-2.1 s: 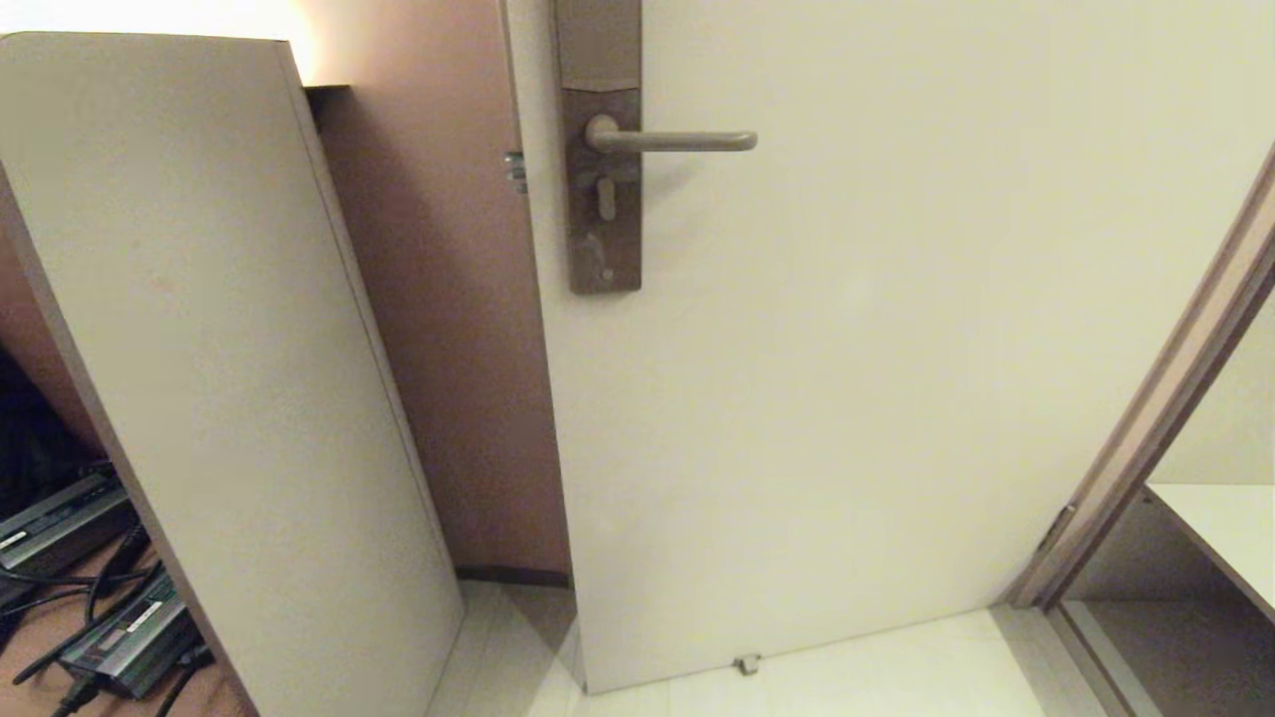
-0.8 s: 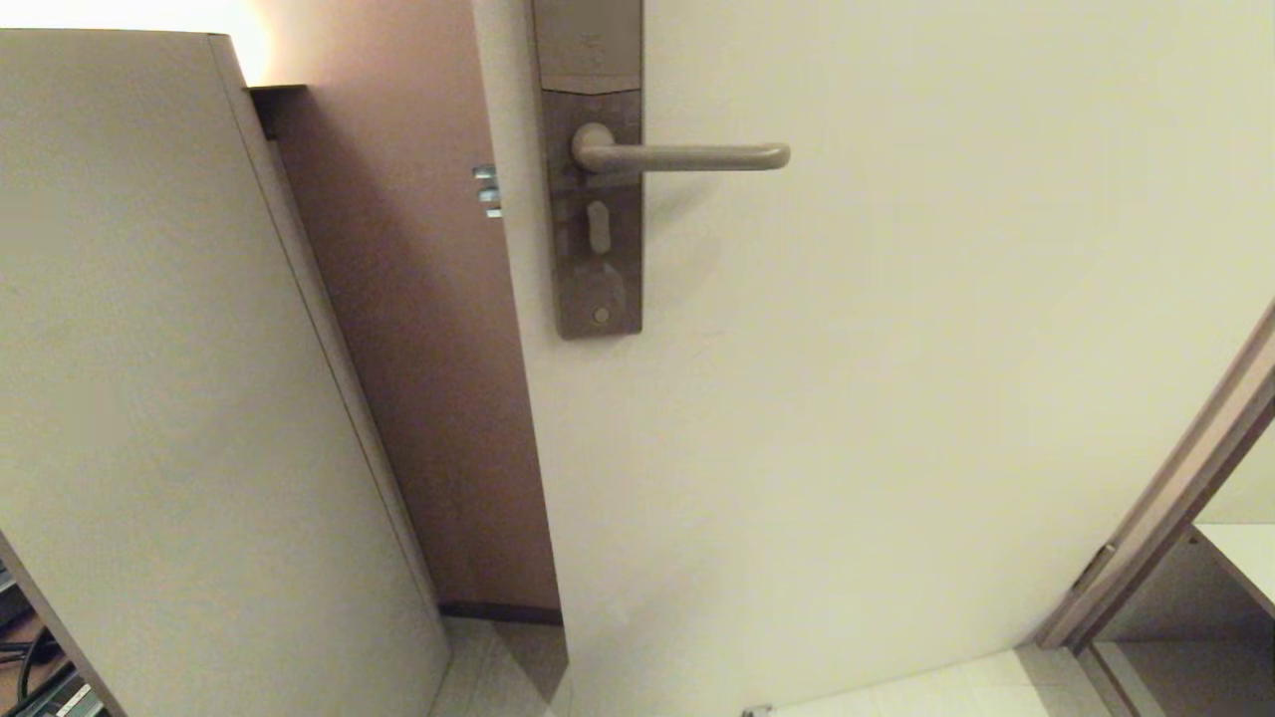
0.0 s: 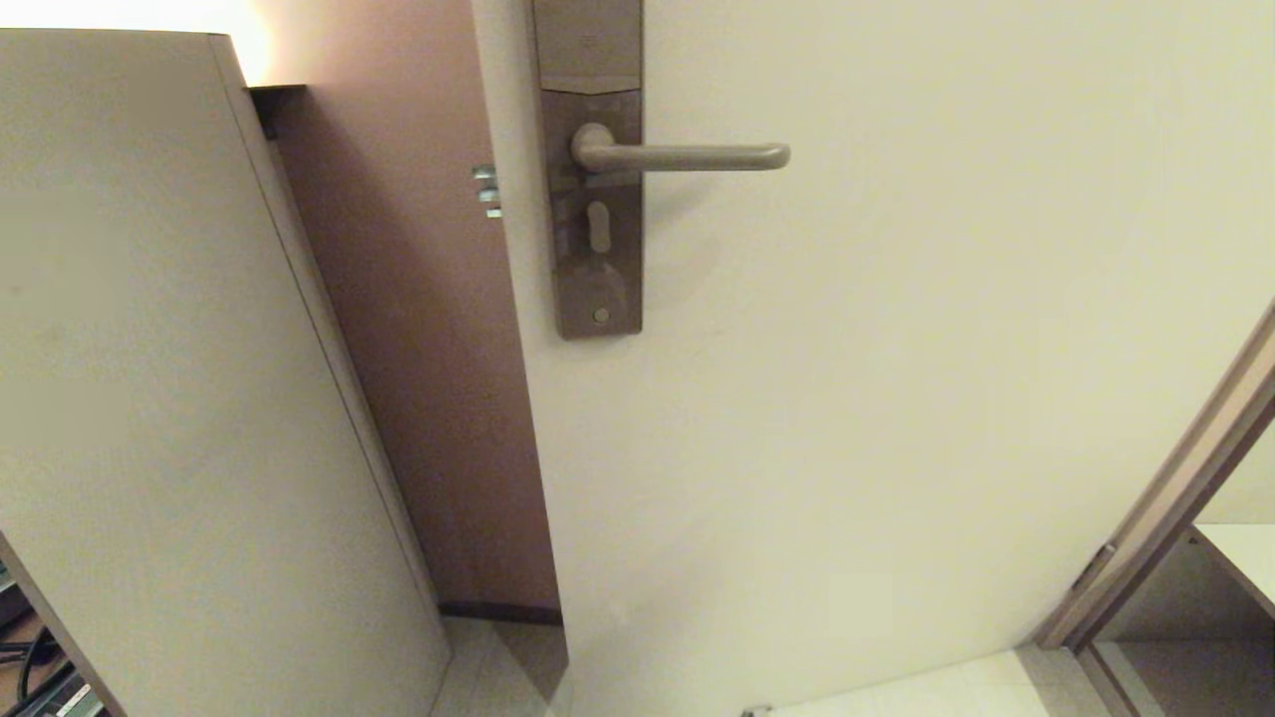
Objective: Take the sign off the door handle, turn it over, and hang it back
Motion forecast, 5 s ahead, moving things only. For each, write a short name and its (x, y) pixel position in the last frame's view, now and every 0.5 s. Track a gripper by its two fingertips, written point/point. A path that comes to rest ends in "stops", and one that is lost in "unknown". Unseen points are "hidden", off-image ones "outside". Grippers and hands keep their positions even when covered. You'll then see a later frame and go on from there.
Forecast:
double-sided door hanger sign: hidden hidden hidden (1263, 319) (1194, 244) (1080, 226) (954, 209) (884, 185) (854, 190) (834, 201) (816, 213)
robot's right gripper: outside outside outside (1247, 403)/(1249, 402) (1080, 364)/(1082, 362) (977, 383)/(979, 382) (887, 348)/(889, 347) (841, 303)/(844, 302) (825, 302)/(828, 301) (796, 306)/(799, 305) (783, 317)/(786, 316)

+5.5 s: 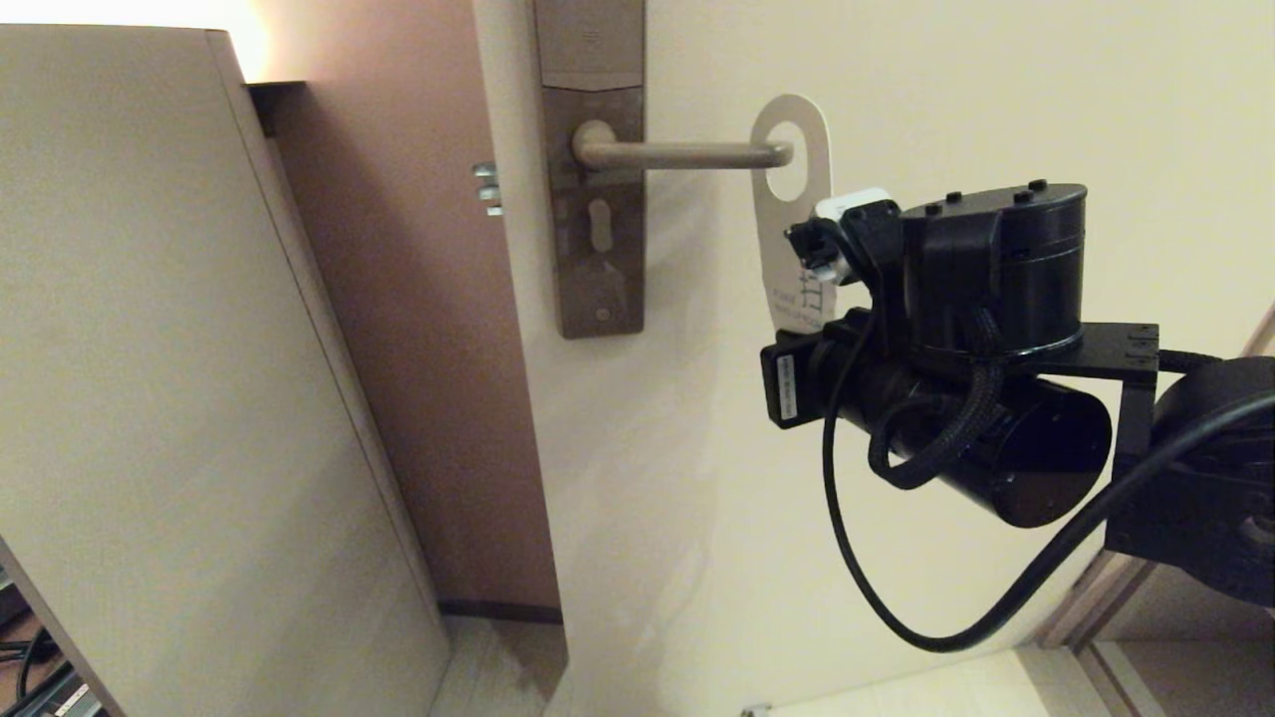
double-sided door hanger sign: (797, 225) (762, 201) (727, 196) (692, 198) (651, 217) (636, 241) (625, 245) (616, 247) (628, 247) (638, 247) (644, 247)
robot's right gripper: (792, 327)/(795, 326) (775, 315)/(778, 314) (724, 307)/(728, 307) (682, 311)/(685, 311) (644, 328)/(647, 328) (640, 344)/(644, 344) (619, 348)/(623, 348) (612, 346)/(615, 346) (608, 353)/(617, 352) (589, 367)/(671, 360) (638, 383)/(757, 366)

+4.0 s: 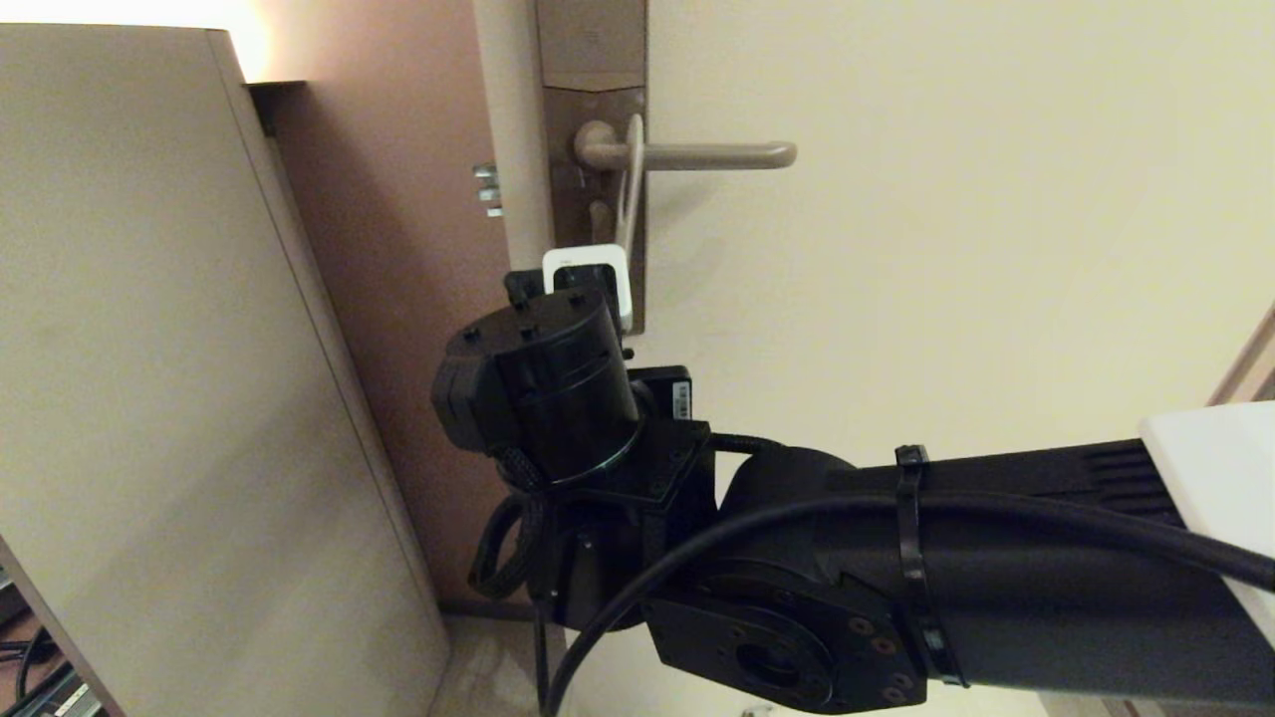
robot's right gripper: (608, 353)/(617, 352) (589, 367)/(671, 360) (638, 383)/(757, 366) (719, 404)/(861, 377) (782, 387)/(833, 378) (793, 354)/(795, 354) (734, 300)/(737, 300) (689, 279)/(691, 279) (642, 261)/(645, 261) (569, 232)/(572, 232) (539, 250)/(542, 250)

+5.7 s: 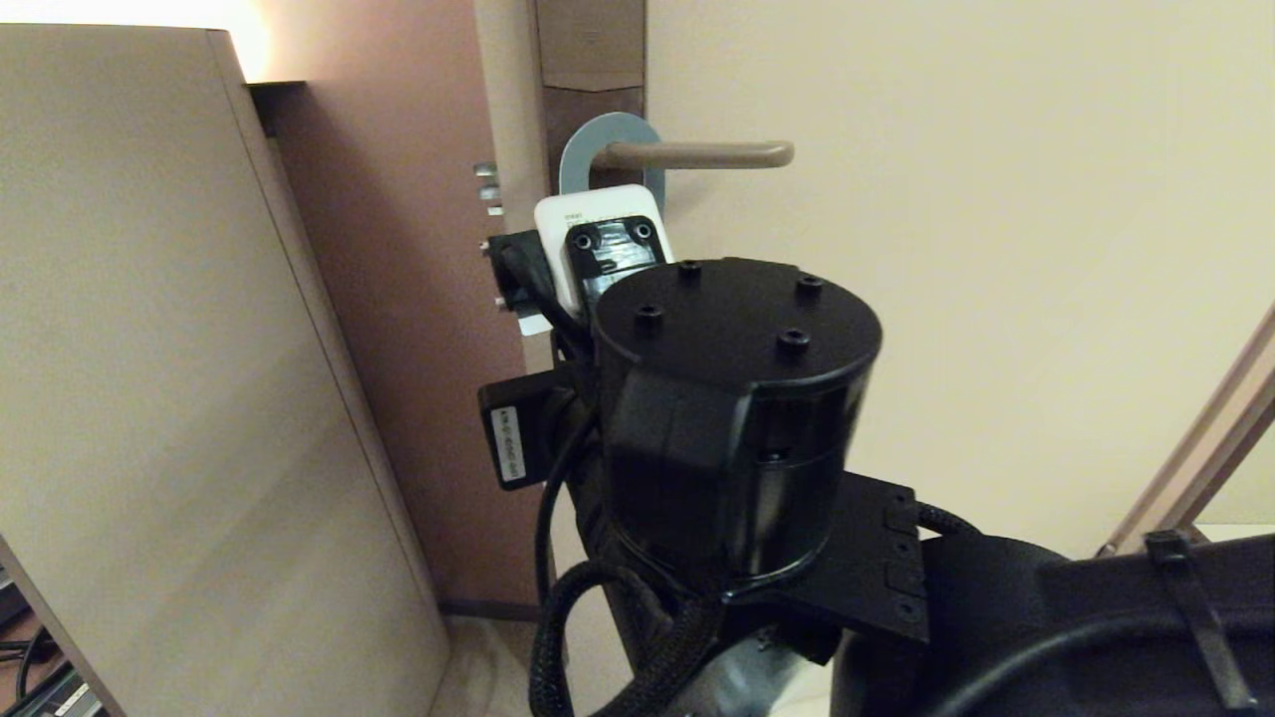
robot's right gripper: (577, 320)/(579, 319) (617, 298)/(620, 298) (585, 262)/(588, 262) (563, 266)/(566, 266) (580, 232)/(583, 232) (597, 243)/(600, 243) (658, 269)/(661, 269) (764, 291)/(767, 290) (976, 294)/(979, 294) (1194, 386)/(1197, 386) outside

